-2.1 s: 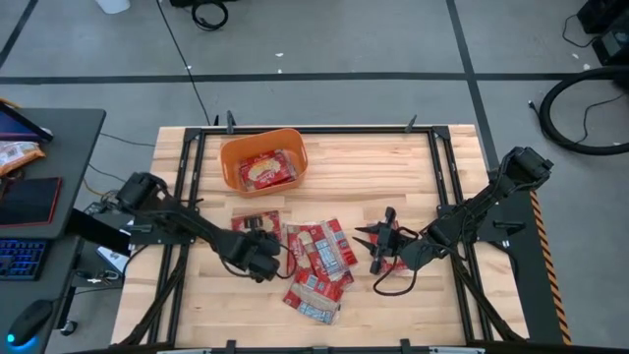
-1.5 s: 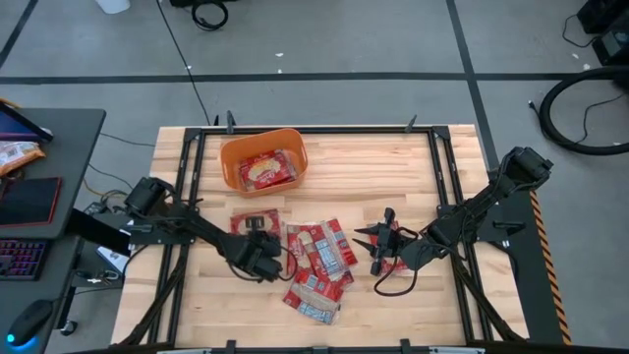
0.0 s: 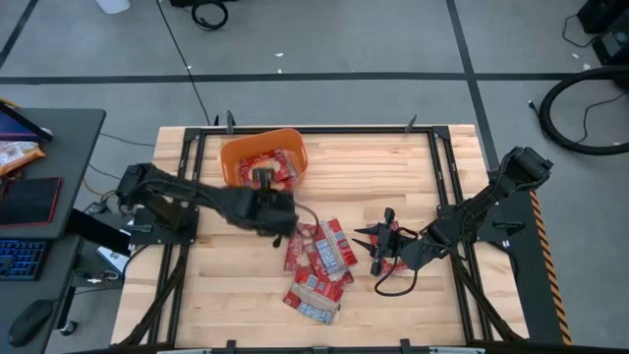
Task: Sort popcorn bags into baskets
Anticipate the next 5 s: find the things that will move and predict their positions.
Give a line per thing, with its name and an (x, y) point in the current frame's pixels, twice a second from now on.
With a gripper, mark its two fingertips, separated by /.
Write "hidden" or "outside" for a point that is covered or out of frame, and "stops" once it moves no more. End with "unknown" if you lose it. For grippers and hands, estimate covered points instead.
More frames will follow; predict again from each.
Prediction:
red popcorn bag: (269, 192) hidden hidden (261, 163) stops
red popcorn bag: (302, 247) (302, 247) (302, 247) (302, 247) (302, 247) (302, 247) (302, 247) (288, 233) (283, 228) stops
robot's left gripper: (276, 193)/(276, 193) (274, 163)/(274, 163) (270, 155)/(271, 161) (297, 213)/(294, 221) (304, 243)/(302, 252) (302, 254)/(297, 262) (299, 242)/(295, 249) (275, 226)/(275, 234) (276, 229)/(276, 237) (264, 225)/(259, 237) (261, 221)/(257, 231)

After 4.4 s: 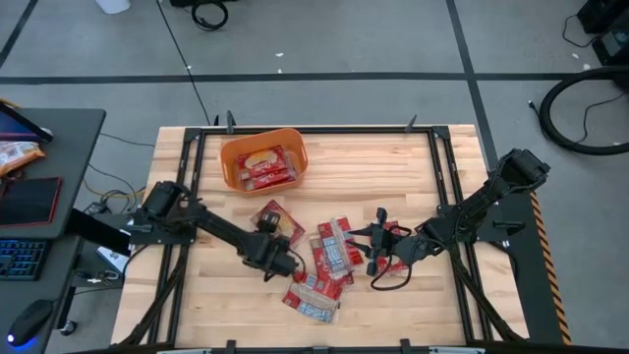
red popcorn bag: (278, 224) (279, 226) (281, 227) (282, 225) (282, 220) (283, 206) (281, 188) (266, 163) (260, 165) stops
robot's left gripper: (267, 224)/(263, 235) (261, 220)/(256, 230) (269, 228)/(264, 237) (278, 233)/(273, 241) (280, 230)/(278, 235) (279, 229)/(278, 230) (276, 190)/(276, 191) (269, 159)/(269, 160) (266, 156)/(267, 165) (304, 230)/(303, 240) (309, 281)/(307, 291)

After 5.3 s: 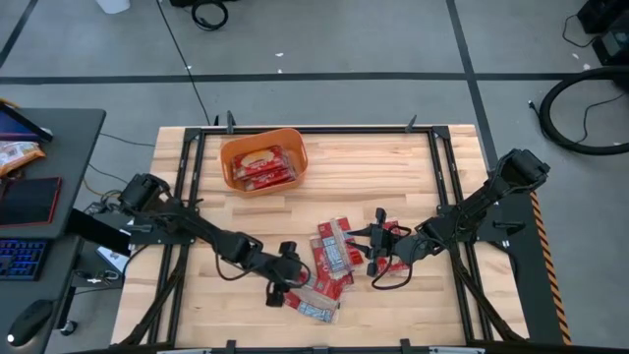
red popcorn bag: (313, 297) (310, 296) (290, 239) (286, 235) (286, 235) (286, 235) (286, 232) (287, 229) (291, 224) (268, 185) (261, 166)
robot's left gripper: (303, 279)/(301, 289) (297, 278)/(296, 287) (285, 238)/(286, 247) (293, 250)/(294, 263) (293, 240)/(292, 253) (295, 233)/(295, 243) (288, 227)/(288, 235) (287, 231)/(287, 232) (290, 224)/(290, 224) (276, 187)/(276, 187) (263, 153)/(264, 155)

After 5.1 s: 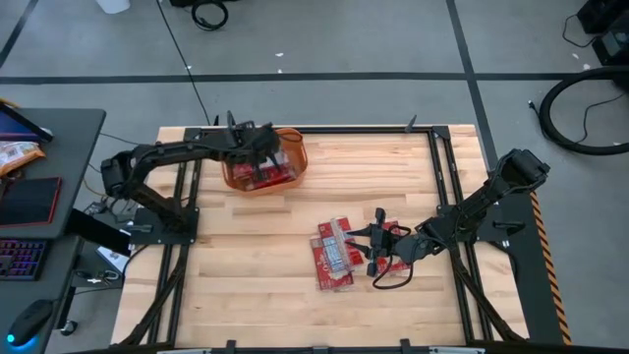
red popcorn bag: (336, 246) (336, 246) (336, 246) (337, 246) (338, 245) (329, 229) (308, 204) (283, 180) (265, 164) (260, 161) (259, 160)
robot's left gripper: (262, 150)/(263, 154) (298, 192)/(298, 200) (320, 229)/(319, 239) (330, 235)/(323, 243) (330, 235)/(325, 240) (321, 229)/(321, 229) (282, 174)/(282, 174) (247, 157)/(247, 158) (279, 174)/(280, 183) (315, 243)/(314, 252) (324, 249)/(323, 257)

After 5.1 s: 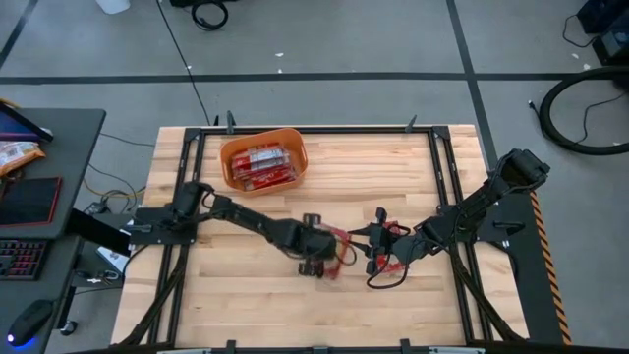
red popcorn bag: (327, 252) (296, 231) (302, 226) (296, 226) (291, 225) (290, 225) (290, 222) (289, 218) (289, 216) (280, 196) (268, 176)
robot's left gripper: (319, 241)/(318, 250) (292, 216)/(293, 224) (312, 236)/(314, 247) (298, 238)/(300, 249) (281, 233)/(282, 242) (291, 237)/(289, 245) (290, 231)/(288, 238) (285, 233)/(285, 234) (285, 222)/(285, 223) (280, 200)/(280, 200) (265, 166)/(265, 166)

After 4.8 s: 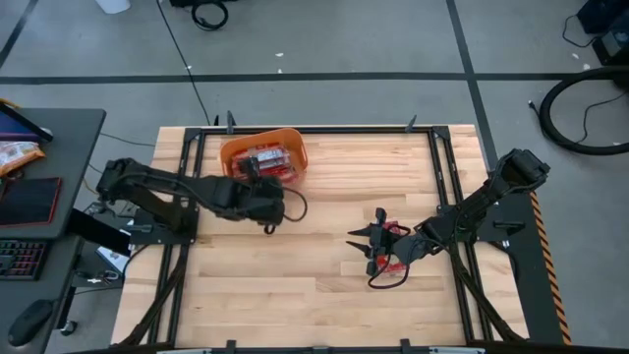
red popcorn bag: (269, 180) (265, 170) (261, 159) stops
red popcorn bag: (389, 249) (389, 249) (389, 249) (389, 249) (389, 249) (389, 249) (389, 249) (389, 249) (384, 246) (369, 240) (355, 234)
robot's left gripper: (272, 182)/(272, 182) (257, 148)/(257, 148) (251, 150)/(252, 153) (265, 164)/(267, 171) (264, 180)/(266, 188) (262, 186)/(265, 193) (271, 205)/(272, 212) (265, 209)/(265, 217) (260, 221)/(260, 229) (252, 220)/(251, 228) (252, 221)/(252, 229)
robot's right gripper: (346, 241)/(348, 233) (346, 241)/(348, 233) (346, 241)/(348, 233) (346, 241)/(348, 233) (346, 242)/(348, 233) (346, 242)/(348, 234) (346, 239)/(349, 232) (353, 240)/(356, 234) (387, 245)/(391, 240) (390, 252)/(393, 246) (352, 232)/(354, 225)

